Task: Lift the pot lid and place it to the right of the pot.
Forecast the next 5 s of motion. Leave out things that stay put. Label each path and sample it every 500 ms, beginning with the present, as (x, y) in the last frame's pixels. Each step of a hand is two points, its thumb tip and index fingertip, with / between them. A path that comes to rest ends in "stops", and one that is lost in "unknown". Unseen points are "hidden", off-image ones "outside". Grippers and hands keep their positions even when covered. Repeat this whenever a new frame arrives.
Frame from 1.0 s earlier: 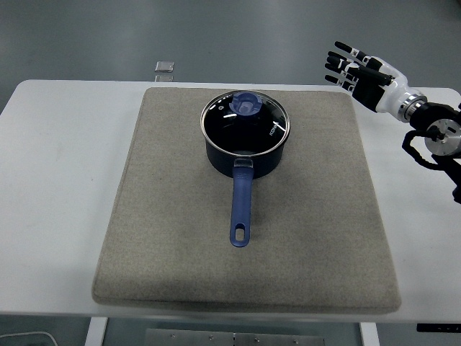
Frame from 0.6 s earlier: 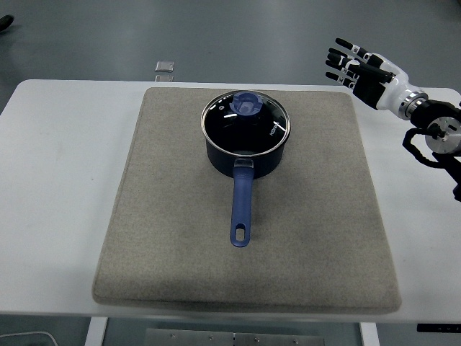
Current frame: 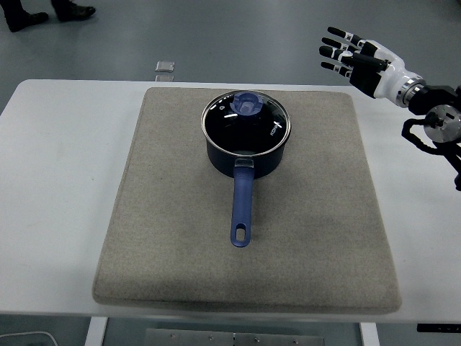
glass pot lid with blue knob: (246, 123) (246, 123) (246, 123) (246, 123) (246, 123) (246, 123) (246, 123) (246, 123) (246, 123) (248, 120) (249, 110)
white and black robot hand: (340, 58)/(328, 30) (310, 37)/(317, 8) (285, 55)/(287, 15) (271, 84)/(257, 43) (261, 109)/(235, 72) (260, 119)/(230, 88) (261, 118)/(233, 91) (255, 120)/(227, 95) (255, 120)/(229, 100) (253, 115)/(230, 97) (252, 104)/(230, 86)

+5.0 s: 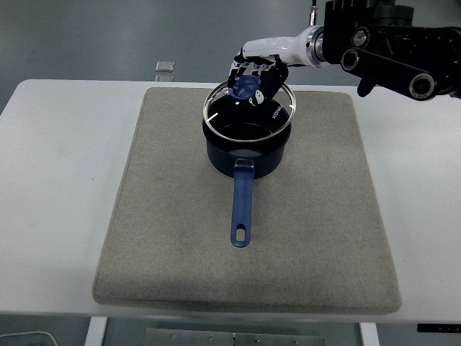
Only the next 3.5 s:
glass pot lid with blue knob: (249, 110) (268, 91) (320, 84) (341, 110) (337, 127) (332, 134) stops
white and black robot hand: (252, 103)/(230, 86) (272, 84)/(252, 65) (330, 76)/(309, 56) (351, 102)/(334, 82) (344, 122)/(330, 102) (336, 130)/(325, 103) (336, 117)/(326, 79) (323, 68)/(327, 38)

